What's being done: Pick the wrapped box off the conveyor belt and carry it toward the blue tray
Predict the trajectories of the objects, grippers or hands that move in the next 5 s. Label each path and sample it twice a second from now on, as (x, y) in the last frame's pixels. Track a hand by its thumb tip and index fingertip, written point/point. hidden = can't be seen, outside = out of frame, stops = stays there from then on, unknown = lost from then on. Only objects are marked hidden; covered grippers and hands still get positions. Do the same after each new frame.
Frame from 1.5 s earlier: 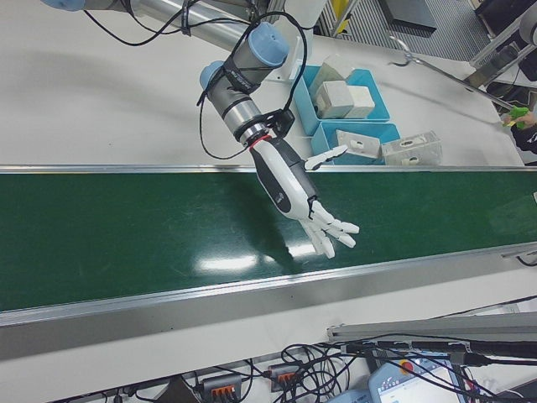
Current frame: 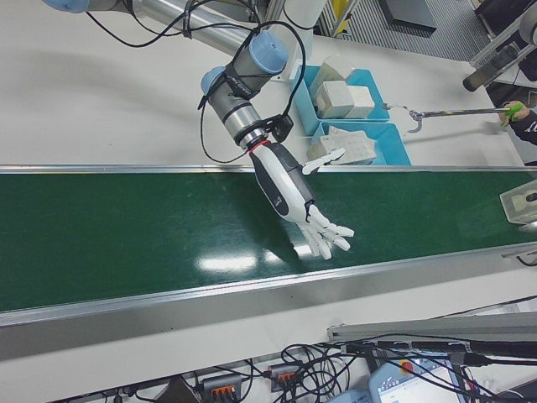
large plastic-wrapped box: (532, 201) (527, 200) (518, 200) (508, 200) (499, 200) (488, 200) (476, 201) (456, 201) (446, 202) (434, 203) (413, 204)
white wrapped carton: (341, 150) (342, 150) (366, 132) (390, 114) (395, 97) (379, 82) (363, 69) stops
white wrapped carton: (352, 146) (352, 146) (352, 146) (352, 146) (352, 146) (352, 146) (352, 146) (352, 146) (352, 146) (355, 138) (366, 116)
reacher tool with green handle: (455, 114) (463, 122) (467, 114) (472, 105) (468, 97) (454, 90) (443, 85) (465, 109) (459, 121) (455, 123) (460, 108)
white five-fingered robot hand: (344, 150)/(353, 233) (343, 152)/(352, 234) (342, 153)/(350, 235) (341, 153)/(348, 235) (342, 151)/(351, 232) (348, 144)/(359, 226) (353, 140)/(366, 221) (356, 151)/(368, 228) (356, 152)/(369, 223) (353, 153)/(367, 220) (348, 152)/(361, 226)
human hand: (512, 116)/(502, 123) (524, 119)/(512, 127) (525, 122)/(514, 129) (526, 124)/(516, 131) (522, 122)/(513, 130) (514, 115)/(506, 125) (508, 110)/(501, 120) (532, 116)/(525, 124) outside outside outside

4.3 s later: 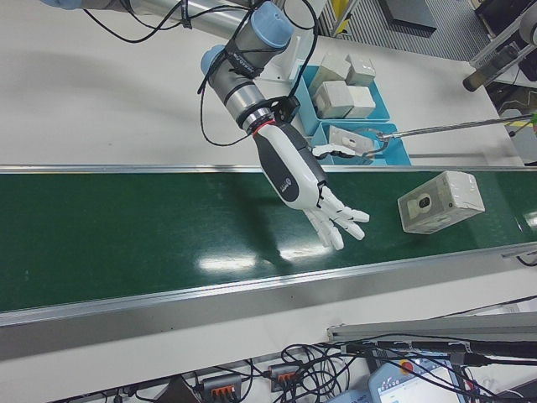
large plastic-wrapped box: (441, 202) (420, 203) (399, 205) (379, 206) (362, 205) (346, 203) (334, 201) (359, 183) (384, 164) (401, 142) (414, 119)
white wrapped carton: (352, 146) (362, 123) (373, 101) (383, 79) (382, 86) (381, 93) (379, 100) stops
reacher tool with green handle: (453, 128) (458, 113) (463, 98) (468, 83) (466, 88) (465, 94) (462, 98) (452, 96) (442, 95) (445, 92) (453, 89)
white five-fingered robot hand: (355, 153)/(369, 218) (350, 152)/(363, 224) (345, 151)/(357, 230) (340, 151)/(350, 236) (333, 158)/(345, 237) (326, 165)/(340, 238) (323, 170)/(338, 237) (355, 151)/(360, 216) (388, 131)/(383, 195) (403, 112)/(398, 169) (412, 92)/(411, 142)
human hand: outside outside outside (534, 108)/(526, 114) (532, 110)/(524, 117) (530, 112)/(521, 119) (527, 114)/(519, 121) (520, 115)/(512, 121) (514, 116)/(505, 122) (517, 112)/(508, 119) (525, 108)/(516, 115)

